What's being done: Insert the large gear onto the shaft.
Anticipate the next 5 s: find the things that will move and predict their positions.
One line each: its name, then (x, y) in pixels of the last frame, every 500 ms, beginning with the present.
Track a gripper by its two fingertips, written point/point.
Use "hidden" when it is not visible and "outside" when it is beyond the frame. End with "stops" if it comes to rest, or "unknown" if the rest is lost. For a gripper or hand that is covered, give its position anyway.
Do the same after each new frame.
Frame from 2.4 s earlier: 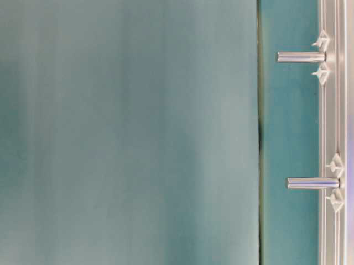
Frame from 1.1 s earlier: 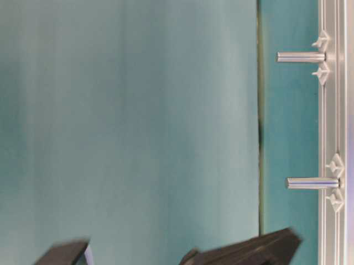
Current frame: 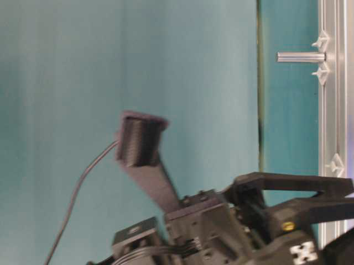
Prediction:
robot's left gripper: (337, 167)/outside outside outside outside outside outside outside outside outside outside outside

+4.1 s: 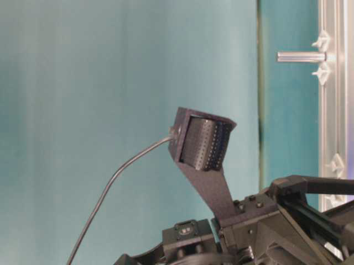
large blue gear: hidden hidden hidden hidden hidden hidden (317, 169) (260, 99) (266, 60) (279, 43) (280, 40)
robot's left gripper: outside outside outside outside outside outside (284, 138)/(331, 178) (195, 75)/(224, 97) (221, 38)/(255, 56) (234, 21)/(269, 34) (234, 25)/(267, 37)

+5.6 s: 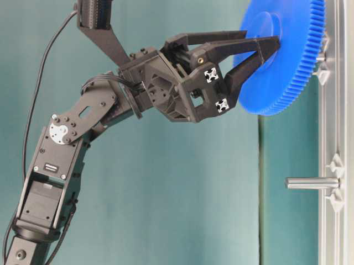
large blue gear: (280, 40) (281, 45) (282, 51) (279, 60) (277, 59) (281, 52) (281, 53) (279, 56) (277, 57) stops
robot's left gripper: (235, 33)/(266, 40) (247, 47)/(277, 55) (245, 54)/(278, 60) (249, 72)/(281, 80) (237, 52)/(268, 55) (240, 44)/(271, 46) (243, 57)/(273, 62) (243, 65)/(273, 72) (238, 62)/(267, 68) (229, 51)/(257, 53) (237, 49)/(266, 52)

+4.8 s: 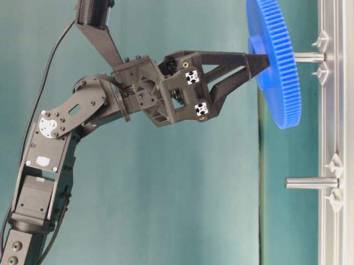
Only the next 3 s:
large blue gear: (274, 57) (278, 56) (281, 56) (294, 56) (308, 56) (316, 56) (316, 56)
robot's left gripper: (229, 50)/(257, 53) (236, 46)/(265, 49) (233, 34)/(262, 34) (222, 24)/(251, 23) (166, 18)/(185, 9) (119, 90)/(124, 82) (118, 181)/(123, 194)

